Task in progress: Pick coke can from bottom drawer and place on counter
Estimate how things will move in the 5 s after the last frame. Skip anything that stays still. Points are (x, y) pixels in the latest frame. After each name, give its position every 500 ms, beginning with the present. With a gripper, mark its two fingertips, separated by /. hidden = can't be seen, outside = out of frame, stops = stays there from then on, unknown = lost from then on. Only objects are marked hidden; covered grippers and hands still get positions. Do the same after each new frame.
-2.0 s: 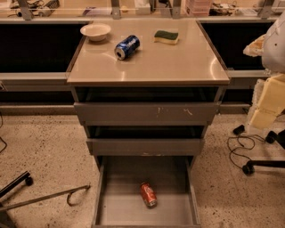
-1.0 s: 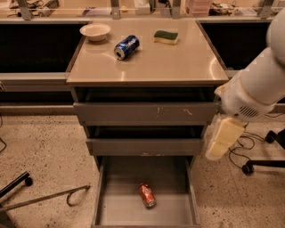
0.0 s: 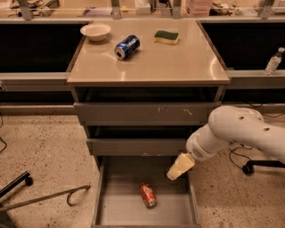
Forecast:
robot gripper with yellow fingers: (170, 177)/(188, 145) (170, 179)/(188, 147) (170, 182)/(188, 154) (165, 180)/(184, 159) (161, 184)/(180, 164) (158, 190)/(176, 171) (152, 195)/(169, 177) (146, 197)/(162, 180) (144, 197)/(160, 181) (141, 204)/(156, 185) (138, 208)/(153, 188)

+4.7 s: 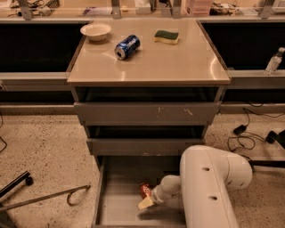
red coke can: (148, 195) (148, 195) (148, 195) (148, 195) (148, 194) (148, 194) (151, 192) (157, 187) (163, 179) (164, 177) (165, 168)
robot gripper with yellow fingers: (139, 207)/(154, 187) (137, 209)/(153, 188) (137, 210)/(152, 189) (139, 208)/(152, 190) (143, 205)/(153, 193) (145, 203)/(153, 195) (148, 203)/(157, 194) (154, 199)/(164, 190) (159, 192)/(170, 182) (161, 190)/(172, 179) (161, 181)/(173, 168)

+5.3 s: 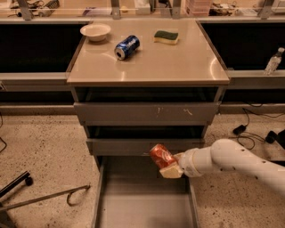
red coke can: (165, 160) (156, 139) (153, 127) (154, 108) (160, 69) (165, 40) (163, 28) (165, 16) (171, 10) (178, 22) (179, 31)
robot gripper with yellow fingers: (162, 173)/(174, 158) (153, 154)/(166, 135) (151, 142)/(163, 121) (152, 125)/(165, 102) (157, 88)/(172, 64) (161, 61)/(178, 36) (159, 50)/(177, 27) (159, 37)/(177, 16) (164, 27)/(182, 11) (172, 39)/(189, 23) (173, 47)/(189, 32)

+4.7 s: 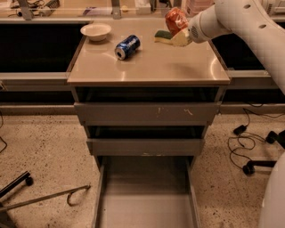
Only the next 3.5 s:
red coke can: (179, 25) (179, 34) (178, 42) (175, 49) (172, 53) (172, 53) (172, 53) (174, 51)
robot gripper with yellow fingers: (172, 43)/(189, 27) (174, 50)/(189, 35) (173, 56)/(187, 41) (171, 62)/(185, 47) (168, 66)/(182, 51) (168, 66)/(182, 51) (168, 66)/(182, 51) (167, 68)/(183, 48)

